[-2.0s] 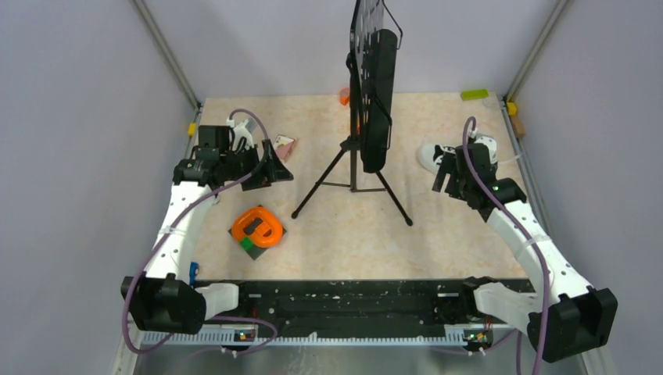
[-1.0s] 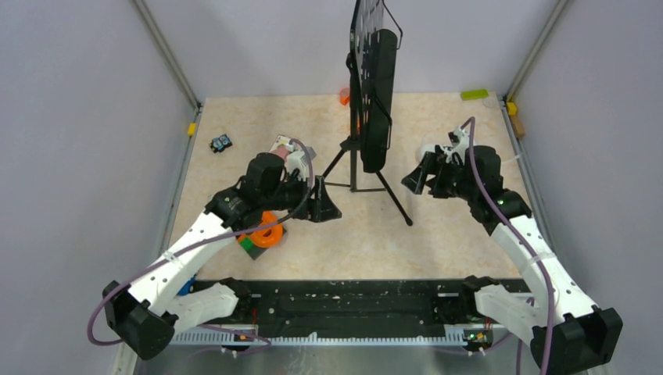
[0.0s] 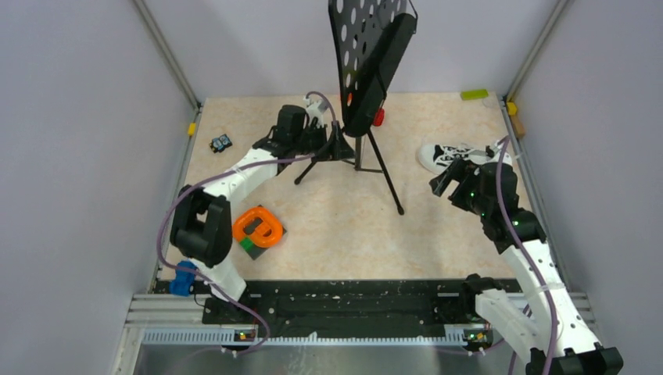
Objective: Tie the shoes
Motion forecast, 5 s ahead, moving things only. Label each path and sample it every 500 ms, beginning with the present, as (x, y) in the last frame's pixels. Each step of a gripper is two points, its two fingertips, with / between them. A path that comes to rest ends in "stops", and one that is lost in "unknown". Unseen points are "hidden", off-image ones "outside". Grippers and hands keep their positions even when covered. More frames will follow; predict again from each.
black music stand: (364, 91) (361, 80) (360, 79) (360, 79) (357, 77) (349, 72) (340, 68) (331, 64) stops
red and yellow toy block: (374, 116) (386, 104) stops
robot's left gripper: (338, 156)/(355, 154) (329, 130)/(345, 125) (308, 153)/(326, 152) (288, 181)/(309, 178) (278, 180)/(301, 175) (277, 180)/(300, 176) (274, 179)/(297, 175) (271, 178)/(295, 174) (270, 178)/(294, 174) (278, 183)/(301, 181) (293, 196)/(315, 196)
robot's right gripper: (433, 181)/(458, 193) (473, 171)/(498, 191) (465, 153)/(483, 171) (388, 151)/(401, 154) (364, 163)/(370, 164) (348, 161)/(351, 161) (339, 151)/(342, 152) (333, 147)/(336, 148) (327, 148)/(332, 149) (414, 115)/(436, 120) (476, 146)/(500, 158)

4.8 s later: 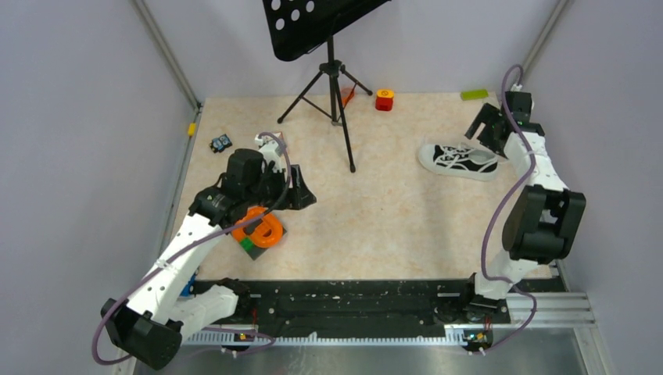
black and white sneaker: (459, 160) (459, 160) (459, 160) (459, 160) (459, 159) (448, 128) (428, 150) (399, 205) (386, 229) (386, 229) (389, 223)
robot's right gripper: (467, 137)/(491, 149) (489, 150)/(511, 161) (488, 154)/(504, 161) (484, 160)/(498, 166) (487, 161)/(493, 163) (476, 149)/(476, 149) (456, 174)/(456, 175) (411, 215)/(432, 233) (397, 212)/(420, 206) (400, 223)/(414, 208) (398, 222)/(401, 218)

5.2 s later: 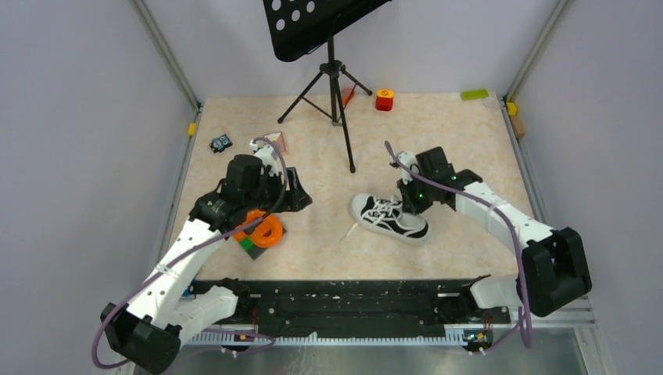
black and white sneaker: (391, 218) (415, 128) (406, 159) (397, 190) (388, 218) (382, 227) (382, 227) (382, 227) (382, 227) (400, 237) (401, 237)
robot's left gripper: (287, 200)/(310, 200) (287, 189)/(310, 190) (286, 196)/(310, 195) (283, 195)/(307, 193) (283, 196)/(308, 194) (298, 201)/(320, 198) (326, 217)/(346, 213) (345, 215)/(363, 213) (364, 201)/(382, 198) (403, 215)/(418, 214) (373, 189)/(388, 188)
robot's right gripper: (404, 208)/(404, 208) (423, 135)/(423, 135) (396, 232)/(397, 232) (415, 127)/(415, 127) (396, 235)/(396, 235) (387, 231)/(404, 236) (416, 192)/(431, 199) (414, 196)/(420, 198) (438, 207)/(446, 211) (434, 197)/(455, 207) (429, 201)/(444, 211)

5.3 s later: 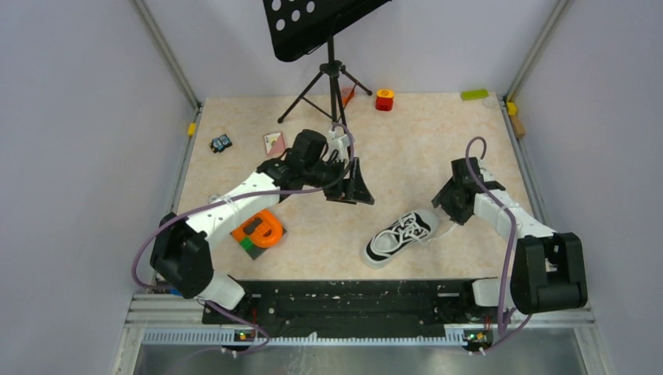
black and white sneaker: (401, 237) (401, 237) (401, 237) (401, 237) (401, 237) (401, 237) (393, 230) (390, 216) (394, 206) (388, 206) (385, 212)
robot's left gripper: (357, 201)/(373, 200) (347, 206)/(364, 206) (328, 196)/(347, 197) (327, 204)/(343, 206) (373, 211)/(388, 222) (371, 230)/(383, 240) (377, 235)/(377, 235) (367, 225)/(367, 225) (381, 216)/(381, 216) (378, 218)/(378, 218) (374, 223)/(374, 223)
robot's right gripper: (436, 206)/(450, 217) (439, 208)/(439, 208) (394, 160)/(394, 160) (359, 173)/(373, 180) (456, 158)/(473, 172) (462, 174)/(478, 188) (460, 174)/(476, 188) (454, 183)/(469, 196) (452, 197)/(467, 210) (441, 211)/(455, 224) (446, 203)/(456, 216)

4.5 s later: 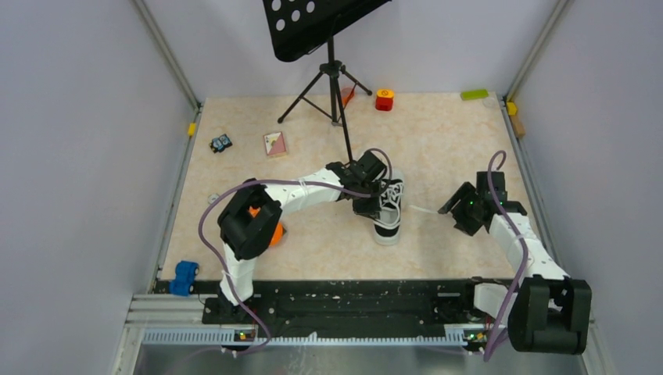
black and white sneaker: (388, 206) (385, 212) (388, 224) stops
robot's left gripper: (378, 218)/(378, 218) (374, 222)/(374, 222) (376, 232)/(377, 232) (364, 218)/(384, 219) (334, 197)/(350, 195) (340, 191)/(353, 189) (344, 191)/(344, 191) (349, 187)/(349, 187) (356, 183)/(356, 183) (356, 174)/(356, 174) (356, 185)/(356, 185)
robot's right gripper: (441, 211)/(454, 224) (446, 203)/(456, 217) (452, 203)/(452, 203) (448, 192)/(458, 203) (448, 198)/(460, 208) (448, 205)/(460, 216) (442, 206)/(454, 218) (446, 198)/(446, 198) (423, 157)/(423, 157) (370, 168)/(370, 168) (358, 182)/(358, 182)

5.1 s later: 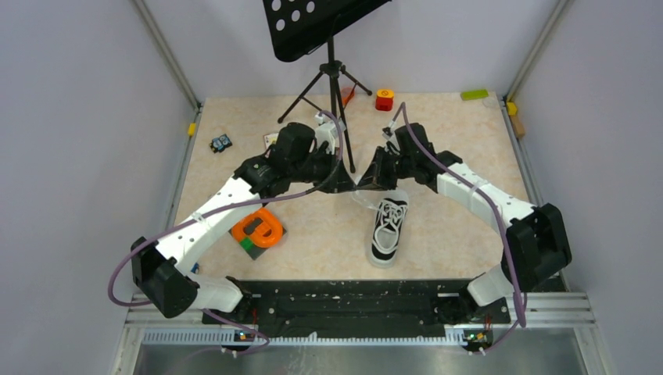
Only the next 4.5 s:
robot's left gripper: (356, 187)/(356, 187) (358, 183)/(358, 183) (360, 183)/(360, 183) (359, 173)/(359, 173) (357, 180)/(357, 180) (357, 187)/(357, 187) (358, 188)/(358, 188) (358, 188)/(358, 188) (352, 190)/(352, 190) (342, 216)/(346, 215)
robot's right gripper: (356, 187)/(356, 187) (347, 190)/(359, 194) (379, 166)/(395, 170) (381, 191)/(401, 188) (353, 215)/(367, 202) (340, 232)/(351, 216) (335, 234)/(346, 216) (335, 225)/(335, 225) (345, 213)/(345, 213) (365, 222)/(365, 222)

